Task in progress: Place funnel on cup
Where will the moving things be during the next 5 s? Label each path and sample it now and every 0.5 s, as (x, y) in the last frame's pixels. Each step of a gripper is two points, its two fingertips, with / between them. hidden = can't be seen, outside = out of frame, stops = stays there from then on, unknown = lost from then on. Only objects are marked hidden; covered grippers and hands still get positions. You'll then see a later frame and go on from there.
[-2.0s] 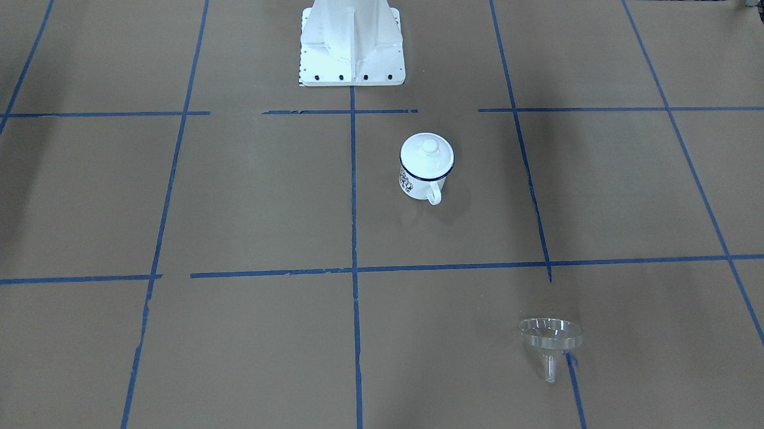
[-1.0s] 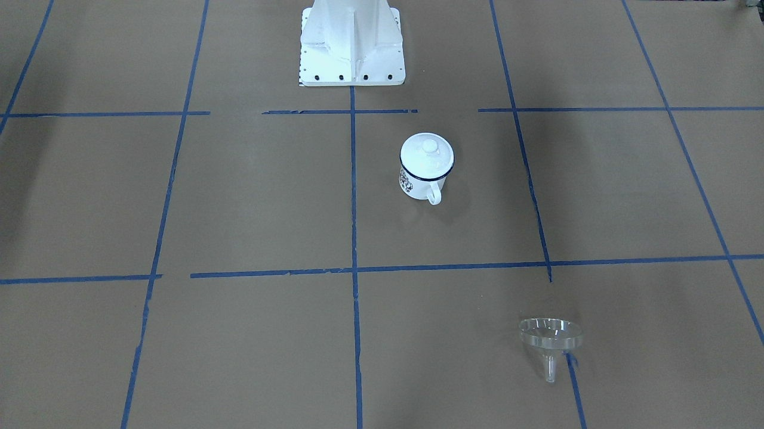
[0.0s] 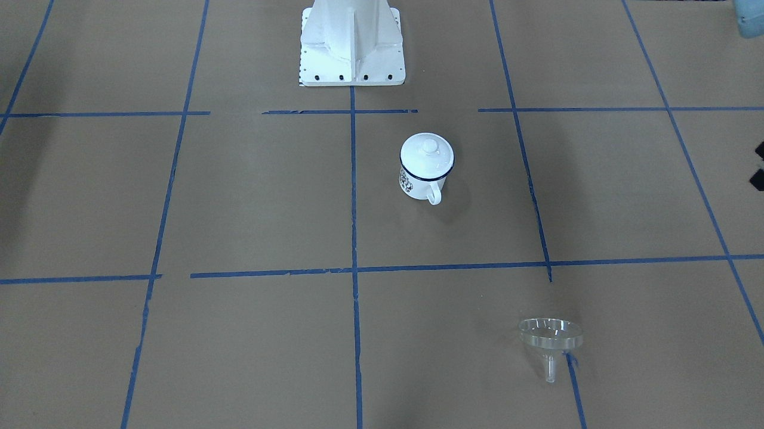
white round lid with knob: (427, 154) (427, 154) (427, 154) (427, 154) (427, 154) (427, 154) (427, 154) (427, 154) (427, 154) (426, 154) (441, 146)
robot's left gripper: (713, 185)/(661, 181) (538, 162)/(494, 162) (468, 143)/(425, 150) (455, 141)/(415, 150) (452, 143)/(411, 152) (449, 144)/(409, 153) (451, 148)/(411, 157) (447, 150)/(414, 157) (447, 149)/(414, 157) (439, 151)/(421, 155) (440, 144)/(424, 147)

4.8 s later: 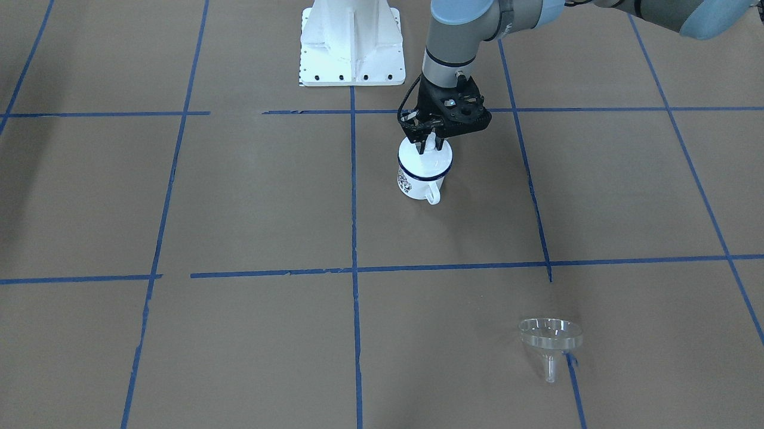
white round lid with knob: (425, 154) (459, 137) (492, 121) (496, 134) (490, 156) (485, 173) stops
robot's left gripper: (437, 150)/(421, 153) (457, 126)/(440, 128) (512, 101)/(496, 102) (503, 154)/(488, 155) (499, 169)/(485, 170) (497, 170)/(483, 171) (500, 168)/(477, 170) (514, 179)/(479, 188) (517, 216)/(503, 236) (522, 277)/(533, 300) (549, 309)/(568, 334)

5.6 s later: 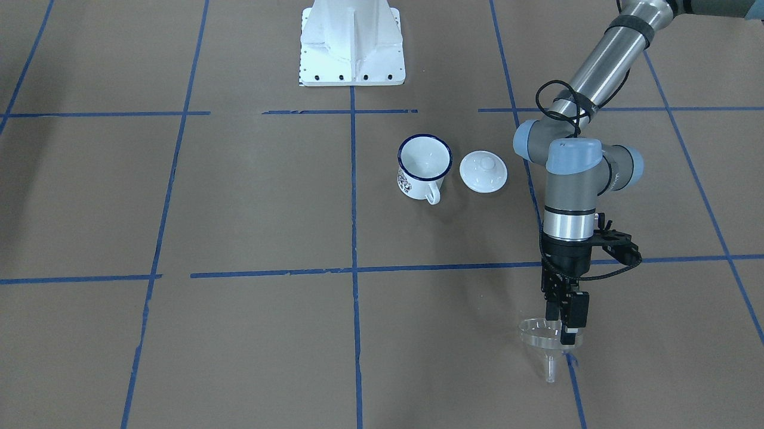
clear funnel: (550, 341) (554, 342) (558, 344) (562, 349) (528, 268) (495, 182) (473, 117) (454, 132) (436, 147) (429, 154) (428, 156)
robot's left gripper: (553, 323)/(567, 345) (563, 338)/(570, 349) (571, 347)/(572, 348) (570, 344)/(571, 345) (526, 266)/(526, 267) (483, 173)/(482, 174) (446, 125)/(444, 127) (418, 137)/(417, 138) (411, 156)/(409, 157) (410, 167)/(409, 167) (410, 169)/(409, 170)

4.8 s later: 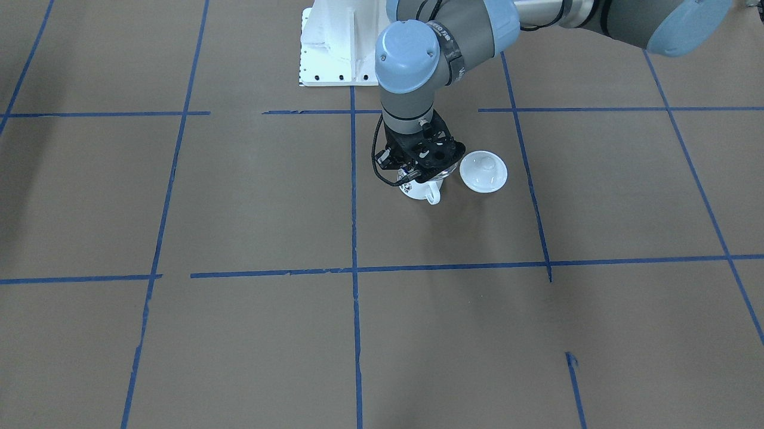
robot's left gripper: (410, 168)/(409, 169) (410, 170)/(408, 171) (430, 157)/(396, 177) (496, 141)/(451, 151) (642, 159)/(592, 158) outside/(731, 154) outside outside outside stops

